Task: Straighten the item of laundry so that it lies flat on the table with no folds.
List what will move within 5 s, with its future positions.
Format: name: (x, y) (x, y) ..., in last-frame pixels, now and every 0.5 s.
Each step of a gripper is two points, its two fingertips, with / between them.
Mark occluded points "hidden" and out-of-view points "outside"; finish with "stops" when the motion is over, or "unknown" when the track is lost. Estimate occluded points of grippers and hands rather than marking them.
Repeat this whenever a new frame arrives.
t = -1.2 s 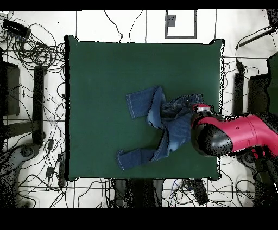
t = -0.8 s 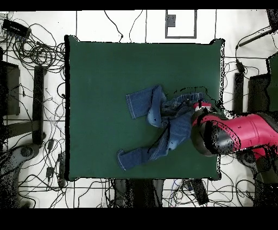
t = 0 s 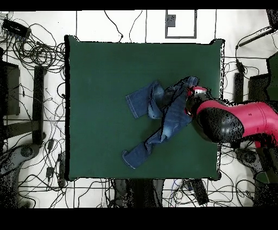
blue denim jeans: (162, 115) (160, 111) (161, 106) (163, 98) (163, 94) (164, 92) (168, 90) (171, 90) (173, 89) stops
gripper: (186, 92)/(186, 92) (176, 85)/(176, 85) (179, 77)/(179, 77) (179, 67)/(179, 67) (181, 58)/(181, 58) (184, 60)/(184, 60) (198, 62)/(198, 61) (206, 63)/(206, 59) (216, 62)/(217, 52) (239, 60)/(239, 49) (245, 71)/(244, 60)

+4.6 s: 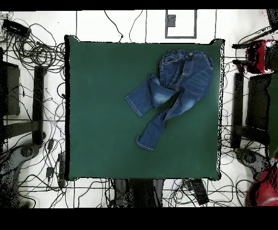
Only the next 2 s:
gripper: (243, 61)/(243, 50) (242, 74)/(240, 63) (225, 81)/(220, 71) (215, 85)/(211, 76) (206, 90)/(202, 80)

